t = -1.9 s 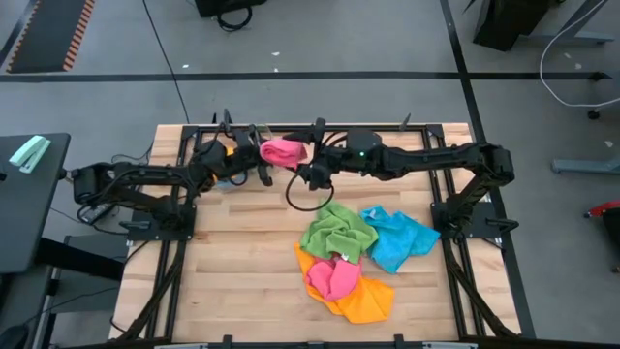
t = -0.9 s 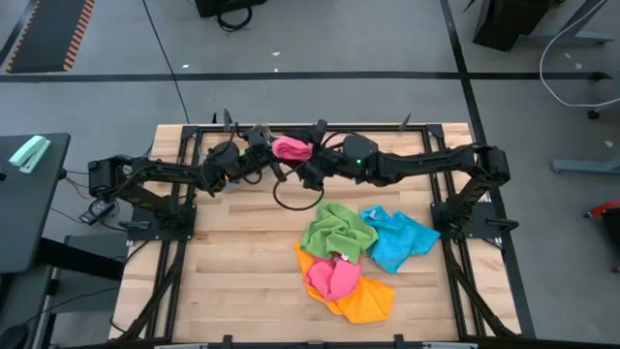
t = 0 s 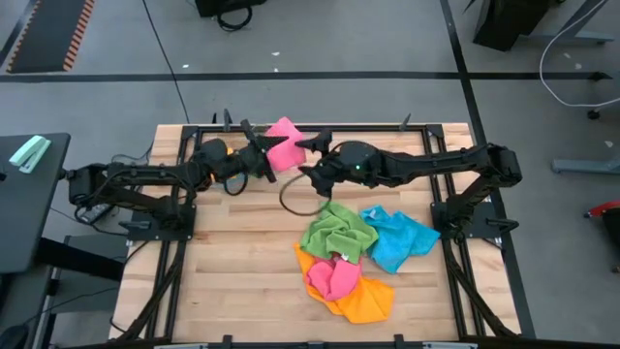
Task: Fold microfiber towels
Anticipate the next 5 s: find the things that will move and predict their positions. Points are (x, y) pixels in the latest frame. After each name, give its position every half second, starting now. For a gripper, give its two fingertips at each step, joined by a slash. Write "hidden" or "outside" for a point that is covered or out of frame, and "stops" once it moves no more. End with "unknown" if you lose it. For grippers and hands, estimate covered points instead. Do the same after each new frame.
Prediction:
folded pink towel: (284, 144) (280, 141) (278, 137) (278, 137) (280, 138) (287, 139) (292, 139) (296, 144) (299, 153) stops
robot's left gripper: (289, 138)/(290, 140) (289, 139)/(289, 139) (281, 127)/(282, 128) (283, 127)/(283, 128) (286, 129)/(286, 130) (295, 128)/(295, 129) (298, 128)/(299, 130) (303, 137)/(303, 138) (306, 142)/(307, 145) stops
robot's right gripper: (298, 166)/(295, 142) (304, 175)/(301, 149) (302, 174)/(298, 148) (296, 166)/(296, 142) (294, 156)/(296, 130) (292, 149)/(296, 123) (291, 145)/(297, 119) (291, 143)/(298, 116) (293, 155)/(293, 134) (293, 157)/(293, 148) (295, 153)/(295, 152)

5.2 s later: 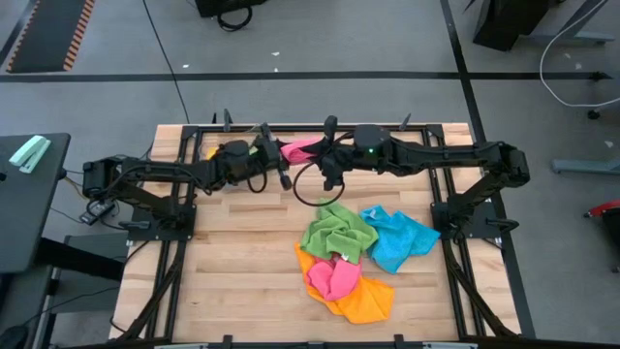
folded pink towel: (301, 152) (301, 172) (303, 171) (307, 165) (308, 165) (307, 171) (290, 184) (272, 187) (264, 181) (265, 180) (270, 181)
clear plastic container: (242, 159) (242, 159) (242, 159) (244, 161) (249, 168) (255, 179) stops
robot's left gripper: (305, 144)/(307, 148) (297, 172)/(300, 183) (277, 167)/(281, 175) (267, 149)/(271, 153) (283, 172)/(284, 175) (291, 187)/(292, 189) (267, 184)/(268, 185) (261, 187)/(261, 188) (243, 177)/(244, 178) stops
robot's right gripper: (297, 150)/(297, 149) (296, 166)/(296, 166) (294, 163)/(293, 163) (299, 155)/(298, 154) (300, 155)/(300, 154) (297, 163)/(297, 162) (281, 179)/(281, 178) (261, 181)/(261, 180) (255, 173)/(254, 172) (257, 171)/(256, 170) (264, 170)/(264, 169)

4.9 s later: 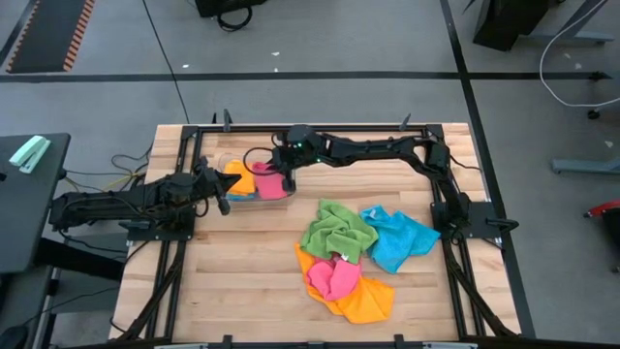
robot's left gripper: (241, 175)/(242, 177) (242, 176)/(242, 176) (242, 176)/(242, 176) (242, 176)/(242, 176) (242, 175)/(242, 177) (240, 173)/(241, 174) (241, 172)/(241, 174) (241, 173)/(241, 174) (249, 195)/(249, 196) (248, 189)/(249, 190) (248, 189)/(249, 190)
robot's right gripper: (263, 168)/(263, 167) (269, 169)/(269, 168) (270, 174)/(270, 167) (267, 169)/(266, 150) (270, 180)/(269, 164) (272, 182)/(272, 169) (273, 187)/(273, 176) (270, 175)/(269, 163) (282, 222)/(278, 211) (304, 252)/(298, 241) (306, 245)/(302, 239)

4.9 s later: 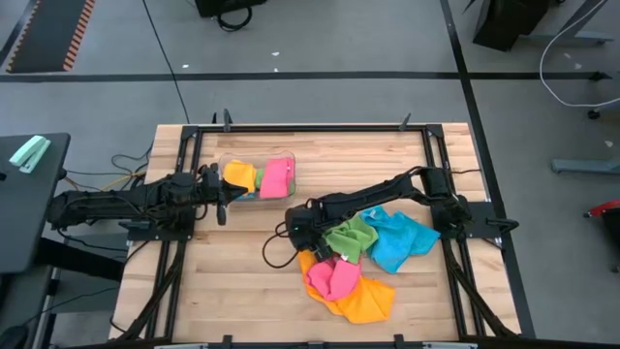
green microfiber towel: (338, 232) (340, 232) (331, 219) (309, 170) (316, 168) (322, 167) (330, 163) (343, 149) (349, 130) (344, 135) (339, 143)
robot's left gripper: (248, 189)/(249, 190) (249, 188)/(249, 189) (248, 179)/(248, 181) (253, 176)/(254, 178) (276, 155)/(276, 156) (308, 154)/(309, 155) (324, 155)/(326, 162) (325, 156)/(329, 167) (321, 154)/(327, 169) (318, 141)/(326, 156) (318, 136)/(325, 147)
robot's right gripper: (306, 247)/(301, 238) (304, 234)/(304, 234) (299, 181)/(299, 180) (319, 115)/(320, 115) (324, 114)/(324, 114) (344, 135)/(344, 135) (341, 125)/(341, 124) (356, 92)/(356, 92) (359, 76)/(360, 76) (357, 74)/(357, 74) (355, 82)/(356, 82)

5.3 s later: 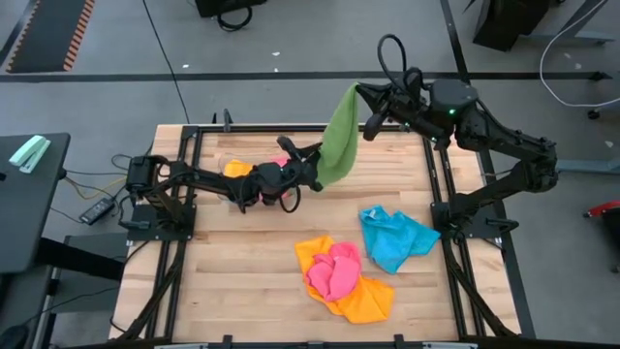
green microfiber towel: (337, 143) (333, 158) (331, 173) (322, 214) (331, 201) (335, 166) (334, 166) (332, 192) (327, 203) stops
robot's left gripper: (321, 143)/(324, 146) (318, 152)/(318, 153) (315, 167)/(316, 170) (306, 199)/(306, 201) (316, 181)/(316, 182) (322, 122)/(322, 123) (319, 182)/(319, 183) (318, 211)/(317, 213) (303, 217)/(302, 223) (294, 219)/(289, 229) (298, 244)/(291, 251)
robot's right gripper: (356, 86)/(356, 85) (360, 104)/(360, 104) (365, 139)/(366, 138) (365, 200)/(365, 200) (374, 178)/(374, 177) (385, 114)/(385, 113) (377, 173)/(377, 173) (378, 199)/(379, 194) (358, 214)/(358, 200) (345, 216)/(347, 203) (344, 211)/(346, 198)

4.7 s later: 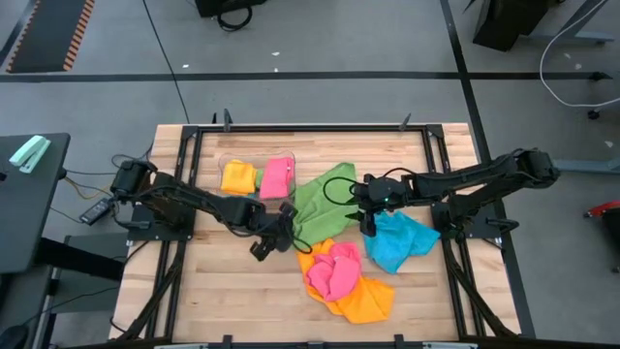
robot's left gripper: (292, 231)/(286, 239) (300, 251)/(293, 257) (305, 246)/(298, 251) (304, 242)/(304, 243) (299, 207)/(299, 209) (295, 211)/(295, 213) (295, 212)/(289, 222) (301, 231)/(292, 237) (303, 232)/(295, 234) (302, 230)/(302, 230) (310, 235)/(310, 235)
robot's right gripper: (345, 216)/(347, 203) (343, 213)/(346, 200) (342, 214)/(345, 201) (342, 214)/(345, 201) (341, 229)/(343, 215) (334, 223)/(336, 210) (334, 222)/(336, 209) (334, 222)/(336, 209) (333, 222)/(336, 209) (333, 222)/(336, 209) (334, 236)/(334, 222)

